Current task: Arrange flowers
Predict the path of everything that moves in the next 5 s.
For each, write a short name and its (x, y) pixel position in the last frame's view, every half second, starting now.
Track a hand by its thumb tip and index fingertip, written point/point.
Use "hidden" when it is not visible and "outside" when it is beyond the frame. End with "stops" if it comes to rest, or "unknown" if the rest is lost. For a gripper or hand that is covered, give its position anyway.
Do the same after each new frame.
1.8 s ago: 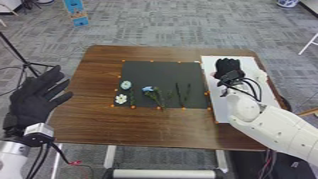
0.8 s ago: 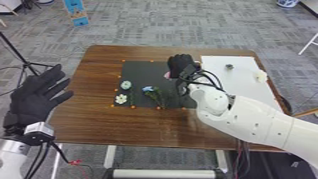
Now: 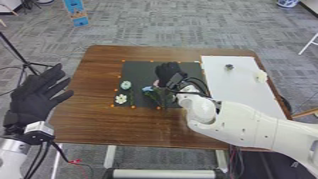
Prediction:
pink flower: (159, 83) (161, 83) (162, 84) (162, 86) (163, 87) stops
large cream flower: (261, 76) (261, 76) (261, 76) (261, 76) hidden hidden hidden hidden (260, 77) (256, 78) (222, 65)
right hand: (160, 86)/(158, 79) (162, 86)/(160, 79) (162, 86)/(161, 79) (162, 87)/(160, 81) (188, 77)/(192, 64) (213, 68)/(224, 47) (236, 73)/(249, 51) (249, 80)/(263, 63) (253, 81)/(264, 70) (250, 81)/(256, 74) (222, 70)/(224, 61)

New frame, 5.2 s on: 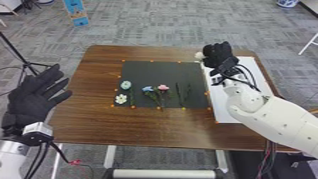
large cream flower: (202, 56) (183, 71) (187, 78) (182, 79) (179, 85) stops
right hand: (205, 63)/(205, 53) (185, 75)/(184, 66) (188, 82)/(186, 73) (185, 83)/(182, 74) (185, 84)/(181, 73) (195, 74)/(195, 60) (219, 75)/(222, 60) (230, 78)/(231, 65) (228, 75)/(232, 63) (228, 74)/(229, 66) (223, 75)/(223, 67)

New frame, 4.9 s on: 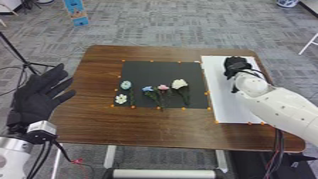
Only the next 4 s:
right hand: (226, 74)/(226, 66) (214, 77)/(213, 70) (207, 82)/(205, 76) (203, 90)/(199, 84) (200, 92)/(196, 86) (198, 92)/(194, 86) (197, 85)/(193, 75) (204, 69)/(203, 56) (216, 53)/(217, 36)

